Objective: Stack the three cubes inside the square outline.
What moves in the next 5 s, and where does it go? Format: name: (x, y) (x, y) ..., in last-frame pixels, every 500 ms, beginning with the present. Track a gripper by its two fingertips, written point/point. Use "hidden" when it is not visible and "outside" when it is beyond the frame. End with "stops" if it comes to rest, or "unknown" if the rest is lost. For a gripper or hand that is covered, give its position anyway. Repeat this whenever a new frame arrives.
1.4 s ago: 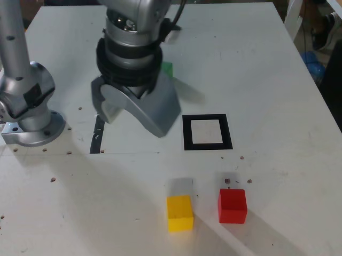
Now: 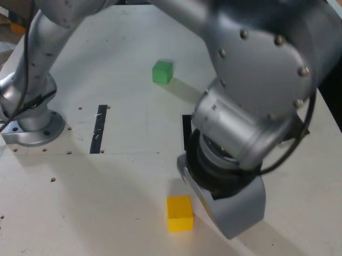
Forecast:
red cube: hidden hidden hidden hidden (230, 139) (216, 129) (202, 119) (198, 118) (201, 120) (205, 122) (205, 122)
gripper: (237, 230)/(205, 179) (241, 235)/(213, 190) (244, 228)/(221, 194) (239, 215)/(224, 194) (243, 149)/(224, 133) (208, 91)/(190, 85) (207, 113)/(188, 110) (205, 119)/(187, 118) (210, 124)/(191, 122) (228, 123)/(190, 118) (221, 109)/(175, 95)

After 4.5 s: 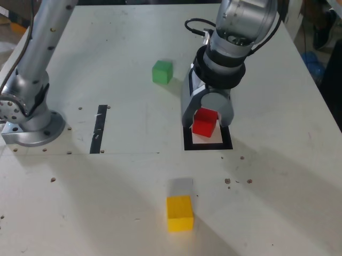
yellow cube: (180, 213) (180, 213) (180, 213) (180, 213) (180, 213) (178, 213) (177, 213) (175, 178) (179, 129) (200, 89) (204, 98)
gripper: (228, 123)/(190, 118) (221, 109)/(175, 95) (196, 150)/(143, 130) (187, 206)/(127, 198) (188, 211)/(133, 204) (204, 224)/(154, 219) (180, 223)/(157, 221) (176, 212)/(157, 210) (180, 140)/(170, 139) (197, 88)/(188, 86) (207, 109)/(199, 106)

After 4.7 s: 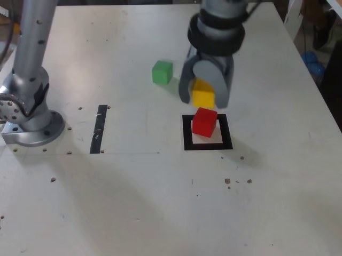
yellow cube: (204, 93) (204, 102) (204, 106) stops
green cube: (162, 73) (162, 73) (162, 73) (162, 73) (162, 73) (162, 73) (162, 73) (162, 73) (161, 73) (165, 66) (177, 67)
gripper: (205, 100)/(196, 97) (205, 111)/(196, 108) (209, 116)/(196, 112) (227, 123)/(193, 111) (235, 122)/(190, 106) (191, 67)/(149, 54) (174, 77)/(140, 64) (168, 86)/(145, 75) (166, 84)/(152, 77) (168, 84)/(155, 79) (196, 68)/(180, 61)

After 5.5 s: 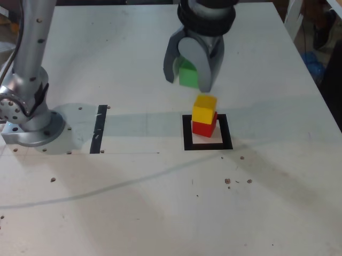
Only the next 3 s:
green cube: (191, 74) (196, 86) (199, 88) (202, 91) (204, 93) stops
gripper: (197, 87)/(182, 80) (202, 99)/(186, 92) (205, 101)/(189, 94) (209, 106)/(192, 98) (232, 114)/(192, 96) (236, 106)/(189, 87) (177, 75)/(127, 58)

